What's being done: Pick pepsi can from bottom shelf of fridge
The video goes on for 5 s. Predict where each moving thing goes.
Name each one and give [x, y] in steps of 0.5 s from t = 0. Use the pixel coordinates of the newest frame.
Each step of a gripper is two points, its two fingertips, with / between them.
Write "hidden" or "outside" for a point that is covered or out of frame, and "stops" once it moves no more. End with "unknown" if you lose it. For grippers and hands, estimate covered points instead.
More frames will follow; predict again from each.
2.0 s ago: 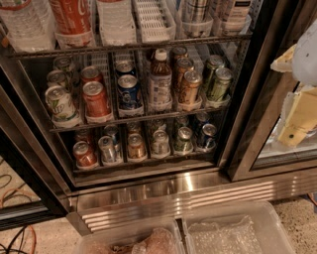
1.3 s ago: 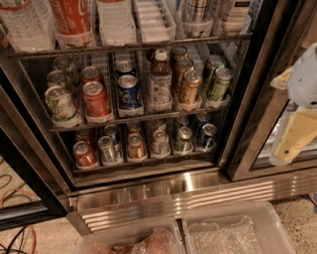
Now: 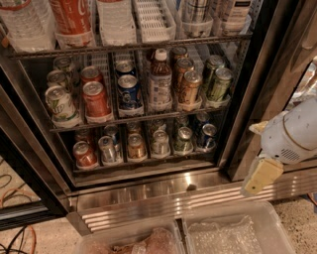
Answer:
robot gripper: [244, 194]/[249, 128] [230, 200]/[238, 141] [216, 204]/[229, 154] [214, 203]/[228, 154] [208, 200]/[225, 156] [202, 192]/[227, 154] [196, 185]/[228, 150] [194, 183]/[227, 149] [187, 182]/[220, 153] [181, 184]/[214, 159] [177, 182]/[214, 157]

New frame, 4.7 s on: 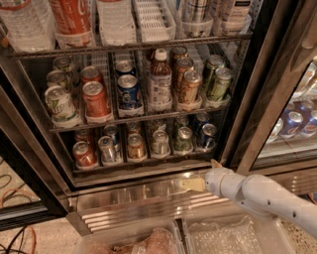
robot gripper: [178, 184]/[212, 160] [176, 180]/[215, 156] [174, 178]/[214, 154] [173, 174]/[212, 152] [177, 168]/[211, 151] [182, 162]/[211, 149] [188, 156]/[211, 148] [192, 151]/[212, 146] [193, 148]/[214, 144] [193, 145]/[216, 141] [193, 142]/[217, 138]

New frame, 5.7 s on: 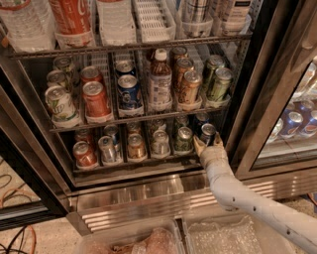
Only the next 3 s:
blue pepsi can: [206, 136] [206, 136] [205, 136] [207, 132] [206, 133] [203, 146] [203, 153]
blue pepsi can: [200, 125] [200, 125] [200, 125] [200, 125] [202, 126] [205, 134] [207, 137]
robot gripper: [195, 137]/[217, 133] [195, 137]/[217, 133] [194, 137]/[216, 133] [196, 132]/[219, 127] [194, 134]/[218, 127] [190, 150]/[213, 137] [189, 159]/[212, 143]

